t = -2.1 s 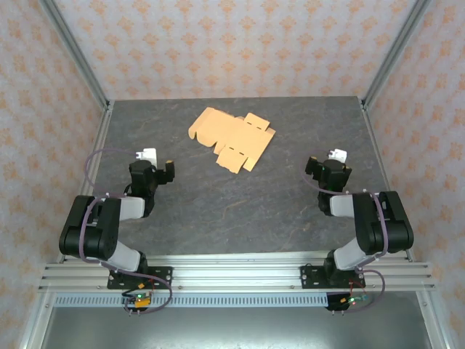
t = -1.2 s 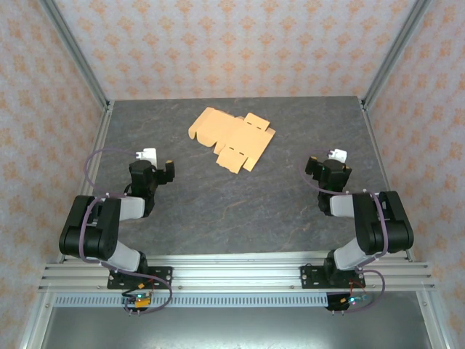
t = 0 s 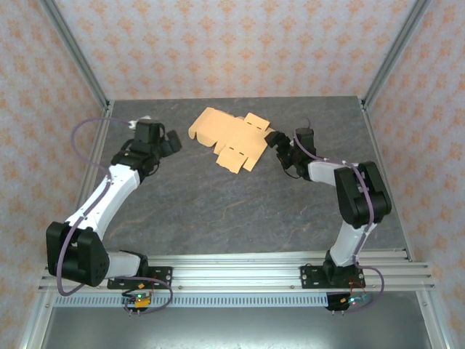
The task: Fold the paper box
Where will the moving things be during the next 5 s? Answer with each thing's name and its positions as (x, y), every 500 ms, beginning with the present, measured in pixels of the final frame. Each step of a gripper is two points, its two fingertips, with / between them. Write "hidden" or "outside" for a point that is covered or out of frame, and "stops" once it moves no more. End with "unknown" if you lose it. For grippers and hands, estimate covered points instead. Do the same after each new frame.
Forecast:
orange cardboard box: (232, 137) (232, 137) (227, 134) (222, 130) (217, 127) (217, 127) (211, 126) (222, 118) (247, 108) (247, 155) (247, 156)
robot's left gripper: (146, 149)/(171, 138) (155, 154)/(180, 146) (151, 158)/(177, 150) (155, 156)/(181, 149) (165, 162)/(189, 152) (168, 163)/(190, 152) (168, 162)/(190, 152) (166, 154)/(190, 143) (153, 142)/(177, 129) (158, 153)/(179, 139) (187, 167)/(206, 158)
robot's right gripper: (267, 139)/(277, 153) (253, 137)/(259, 151) (251, 137)/(253, 140) (247, 132)/(248, 132) (248, 129)/(254, 137) (247, 127)/(253, 137) (241, 123)/(243, 128) (238, 122)/(238, 122) (258, 103)/(258, 103) (232, 174)/(238, 163) (278, 148)/(294, 148)

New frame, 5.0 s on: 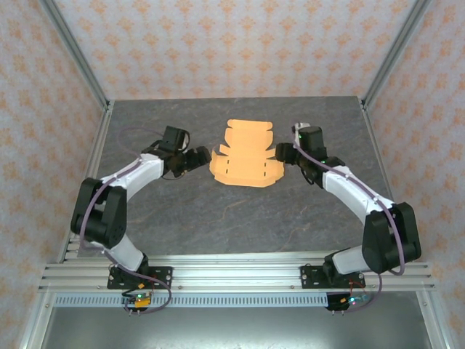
orange cardboard box: (247, 156) (246, 154) (247, 153) (254, 150) (251, 146) (243, 146) (243, 161) (253, 184) (254, 187) (254, 178) (250, 168)
robot's left gripper: (188, 167)/(207, 158) (207, 170)/(217, 167) (217, 175)/(217, 175) (231, 169)/(231, 169) (229, 172)/(233, 168) (188, 159)/(203, 146) (180, 134)/(201, 129) (213, 159)/(229, 160) (229, 163)/(229, 163) (223, 163)/(224, 163) (219, 156)/(219, 157)
robot's right gripper: (279, 149)/(294, 149) (275, 162)/(289, 163) (282, 155)/(291, 170) (262, 166)/(265, 182) (261, 170)/(261, 170) (264, 153)/(264, 153) (267, 152)/(267, 152) (267, 156)/(267, 156) (262, 155)/(262, 151) (261, 132)/(279, 123) (254, 124)/(262, 148)

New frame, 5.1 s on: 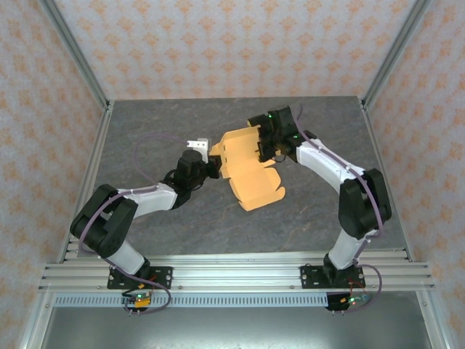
orange cardboard box: (249, 167) (248, 164) (247, 165) (248, 164) (248, 159) (251, 162) (256, 163) (258, 164) (258, 165) (259, 167) (257, 171)
robot's left gripper: (218, 156)/(219, 156) (217, 157)/(218, 157) (212, 156)/(218, 157) (199, 160)/(214, 161) (189, 170)/(204, 169) (199, 164)/(213, 165) (215, 165)/(227, 170) (225, 164)/(236, 168) (228, 163)/(238, 167) (231, 164)/(239, 167) (233, 160)/(234, 161)
robot's right gripper: (250, 125)/(256, 150) (240, 121)/(243, 143) (242, 133)/(243, 136) (243, 140)/(244, 143) (239, 131)/(240, 133) (239, 143)/(239, 144) (240, 142)/(241, 144) (242, 143)/(242, 145) (245, 146)/(245, 147) (247, 148)/(247, 149) (248, 151)/(248, 157)

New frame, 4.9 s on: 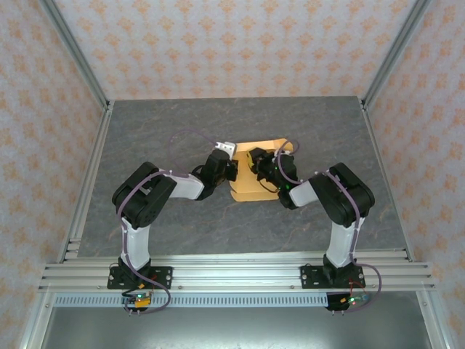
orange cardboard box: (258, 169) (251, 175) (247, 182) (244, 186) (241, 188) (239, 188) (240, 188) (240, 187) (239, 186) (231, 185) (227, 186)
robot's left gripper: (233, 160)/(235, 161) (233, 161)/(234, 161) (231, 164)/(231, 165) (231, 166)/(233, 167) (231, 165)/(234, 167) (233, 167)/(233, 167) (235, 166)/(236, 167) (238, 165)/(238, 166) (231, 168)/(232, 169) (212, 169)/(213, 169) (217, 169)/(217, 170)
robot's right gripper: (248, 150)/(248, 154) (255, 145)/(256, 157) (264, 123)/(279, 131) (243, 160)/(255, 163) (240, 164)/(249, 166) (241, 163)/(249, 166) (243, 163)/(251, 168) (245, 161)/(253, 166) (262, 159)/(278, 160) (279, 170)/(296, 166) (264, 174)/(275, 167)

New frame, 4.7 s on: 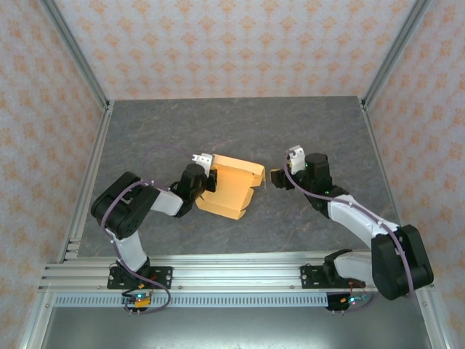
orange cardboard box: (228, 185) (226, 186) (226, 185) (225, 187) (225, 188) (224, 188) (222, 185) (225, 183) (233, 182) (236, 182) (238, 178)
robot's right gripper: (273, 171)/(287, 165) (259, 176)/(269, 168) (255, 178)/(262, 170) (255, 176)/(267, 163) (258, 181)/(267, 170) (251, 183)/(257, 176) (244, 178)/(251, 171) (241, 168)/(249, 164) (252, 156)/(255, 156) (257, 157)/(259, 157) (255, 150)/(264, 151)

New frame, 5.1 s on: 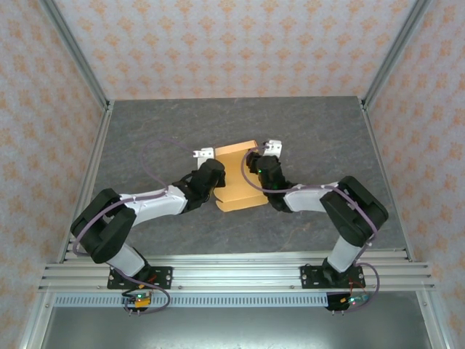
orange cardboard box: (239, 177) (232, 175) (231, 178) (230, 180) (230, 176) (226, 176) (227, 177) (229, 175) (228, 164) (227, 154) (229, 142)
robot's left gripper: (214, 168)/(214, 167) (208, 167)/(209, 167) (205, 163)/(205, 163) (217, 164)/(217, 165) (214, 161)/(215, 161) (213, 161)/(213, 161) (212, 161)/(213, 161) (214, 160)/(214, 160) (210, 161)/(210, 161) (205, 157)/(205, 157) (210, 148)/(211, 148)
robot's right gripper: (254, 149)/(267, 150) (254, 153)/(268, 148) (252, 169)/(265, 154) (251, 175)/(258, 163) (246, 169)/(251, 162) (241, 166)/(249, 157) (249, 171)/(257, 158) (246, 160)/(251, 152) (240, 160)/(248, 152) (270, 140)/(285, 142) (255, 151)/(267, 161)

